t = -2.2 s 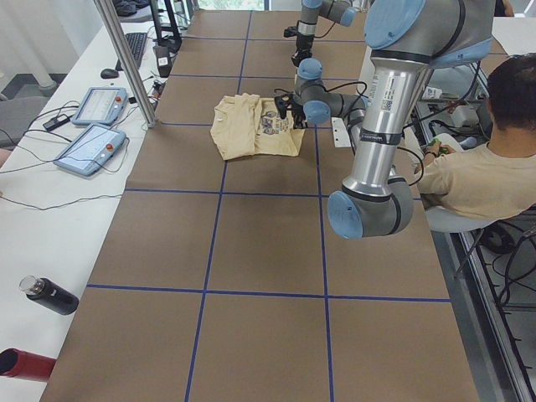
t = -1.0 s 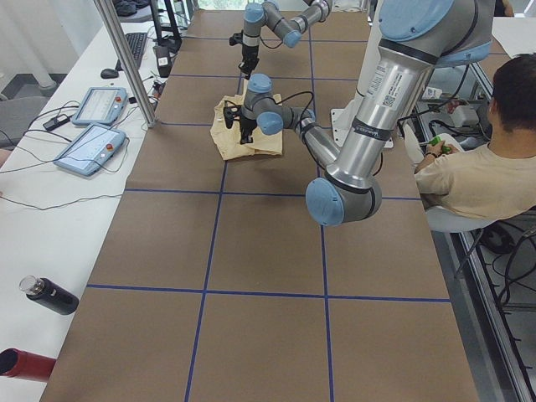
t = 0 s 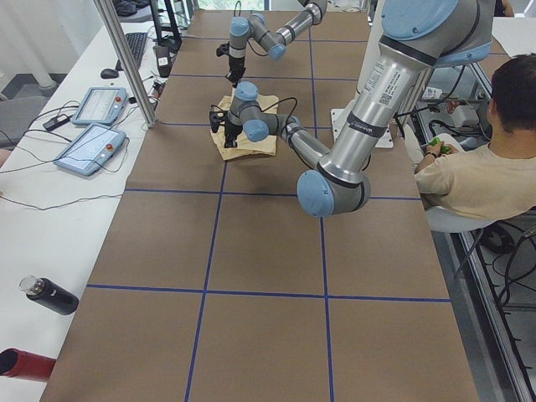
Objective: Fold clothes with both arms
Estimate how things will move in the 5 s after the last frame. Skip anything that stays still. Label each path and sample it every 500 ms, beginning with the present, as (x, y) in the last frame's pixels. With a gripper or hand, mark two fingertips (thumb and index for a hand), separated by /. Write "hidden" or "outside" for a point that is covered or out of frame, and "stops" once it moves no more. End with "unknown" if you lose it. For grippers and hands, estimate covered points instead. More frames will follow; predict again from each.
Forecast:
hand on the right: (446, 151)/(445, 146) (446, 151)/(445, 146) (446, 151)/(445, 146) (446, 151)/(445, 146) (446, 151)/(445, 146) (446, 151)/(445, 146) (448, 149)/(446, 142) (450, 144)/(448, 135) (451, 137)/(450, 127) (453, 130)/(453, 120) (456, 125)/(457, 114)
robot's left gripper: (227, 148)/(227, 147) (225, 149)/(225, 149) (223, 151)/(223, 150) (222, 150)/(221, 145) (224, 147)/(221, 130) stops
robot's right gripper: (236, 88)/(236, 88) (233, 89)/(233, 89) (232, 90)/(233, 89) (227, 91)/(236, 85) (236, 86)/(247, 79) (256, 89)/(268, 86) (262, 99)/(274, 96) (264, 101)/(275, 97) (265, 102)/(277, 98) (267, 102)/(278, 98) (271, 102)/(274, 100)

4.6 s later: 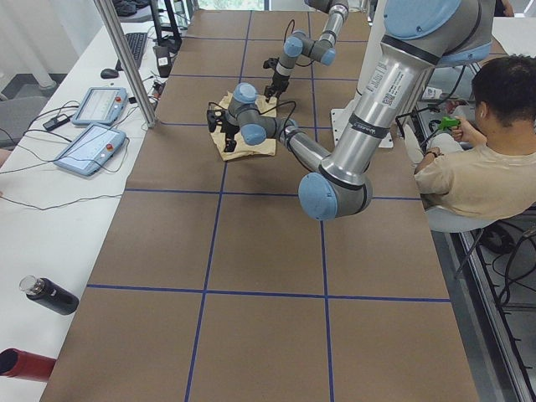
pale yellow T-shirt: (245, 127) (254, 124) (263, 120) (270, 117) (274, 116) stops
hand on the left: (441, 153)/(436, 149) (441, 153)/(437, 149) (441, 153)/(437, 149) (441, 153)/(437, 149) (442, 154)/(438, 149) (442, 154)/(438, 150) (445, 146)/(443, 141) (451, 129)/(452, 124) (457, 113)/(461, 106) (459, 107)/(463, 99) (457, 108)/(460, 100)
hand on the right: (453, 128)/(454, 117) (457, 124)/(459, 112) (462, 120)/(463, 107) (464, 116)/(466, 104) (462, 116)/(463, 104) (461, 116)/(460, 105) stops
robot's left gripper: (226, 151)/(223, 134) (226, 151)/(223, 133) (227, 149)/(224, 131) (234, 140)/(231, 121) (261, 129)/(257, 109) (283, 136)/(278, 117) (292, 147)/(286, 130) (287, 151)/(282, 138) (285, 151)/(282, 143) (285, 151)/(282, 143) (282, 145)/(282, 145)
robot's right gripper: (267, 102)/(277, 99) (273, 100)/(274, 100) (286, 95)/(286, 95) (316, 96)/(316, 96) (325, 94)/(330, 91) (303, 80)/(315, 76) (277, 78)/(288, 73) (275, 80)/(286, 75) stops

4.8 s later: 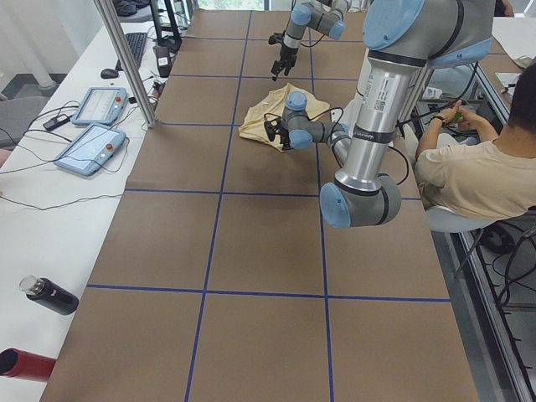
pale yellow T-shirt: (280, 116) (274, 116) (269, 117) (263, 119) (258, 121) (253, 124) stops
hand on the right: (459, 118)/(459, 107) (457, 119)/(456, 108) (455, 120)/(454, 109) (453, 123)/(452, 113) (452, 132)/(449, 125) (452, 141)/(446, 137) (451, 148)/(444, 146) outside outside outside outside
robot's left gripper: (283, 147)/(283, 145) (277, 144)/(277, 144) (253, 134)/(253, 134) (226, 116)/(226, 116) (210, 119)/(209, 115) (213, 129)/(210, 111) (221, 131)/(218, 112) (221, 131)/(219, 111) (222, 129)/(219, 110) stops
robot's right gripper: (275, 81)/(285, 76) (275, 81)/(285, 76) (275, 81)/(285, 76) (275, 81)/(286, 76) (276, 82)/(287, 77) (286, 91)/(298, 87) (294, 103)/(306, 100) (290, 106)/(303, 104) (287, 110)/(299, 107) (285, 111)/(296, 108) (286, 112)/(295, 110)

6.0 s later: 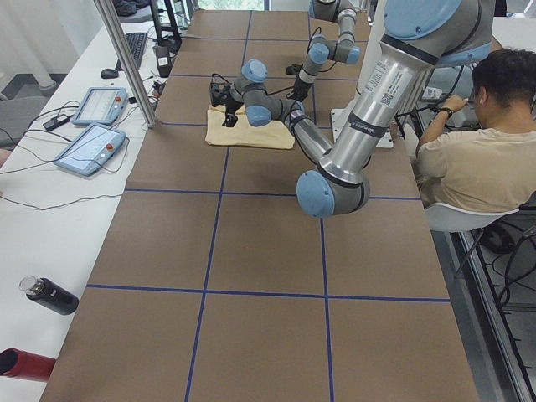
pale yellow T-shirt: (250, 126) (254, 124) (258, 123) (260, 122) (260, 122) (260, 122) (260, 122) (262, 122) (268, 119) (275, 116) (274, 116)
robot's left gripper: (225, 125)/(222, 106) (250, 128)/(246, 108) (287, 130)/(280, 113) (302, 139)/(294, 124) (304, 144)/(295, 130) (305, 145)/(297, 133) (306, 143)/(301, 136) (305, 141)/(304, 138) (306, 135)/(306, 135) (318, 119)/(318, 119) (313, 109)/(313, 109)
robot's right gripper: (290, 109)/(291, 109) (297, 104)/(298, 104) (299, 104)/(300, 103) (299, 104)/(300, 103) (299, 104)/(300, 103) (299, 104)/(300, 103) (299, 104)/(300, 103) (299, 103)/(300, 103) (299, 103)/(300, 102) (308, 91)/(308, 91) (303, 78)/(303, 77)

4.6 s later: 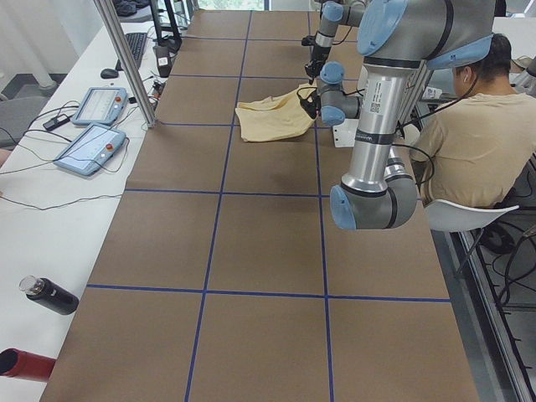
pale yellow T-shirt: (277, 116) (273, 117) (269, 118) (266, 118) stops
robot's left gripper: (320, 115)/(319, 115) (305, 109)/(305, 108) (278, 112)/(278, 112) (259, 120)/(259, 119) (250, 127)/(249, 124) (241, 128)/(236, 113) (243, 134)/(241, 114) (249, 158)/(251, 137) (250, 203)/(262, 183) (241, 252)/(260, 231) (233, 275)/(253, 253)
robot's right gripper: (311, 85)/(311, 85) (294, 79)/(295, 79) (273, 82)/(273, 82) (260, 89)/(261, 88) (236, 97)/(240, 96) (211, 76)/(225, 73) (216, 60)/(227, 56) (228, 41)/(234, 36) (243, 24)/(245, 17) (259, 14)/(260, 7) (270, 13)/(270, 7)

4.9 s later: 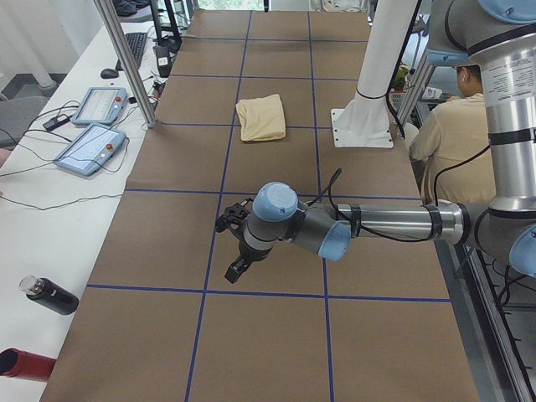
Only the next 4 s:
hand on the left: outside outside outside (460, 102)/(455, 99) (459, 106)/(454, 101) (458, 110)/(453, 104) (458, 110)/(453, 104) (462, 115)/(458, 108) (468, 128)/(467, 121)
robot's left gripper: (233, 278)/(254, 256) (233, 258)/(249, 233) (241, 255)/(252, 229) (243, 264)/(257, 238) (241, 263)/(256, 238) (246, 264)/(259, 238) stops

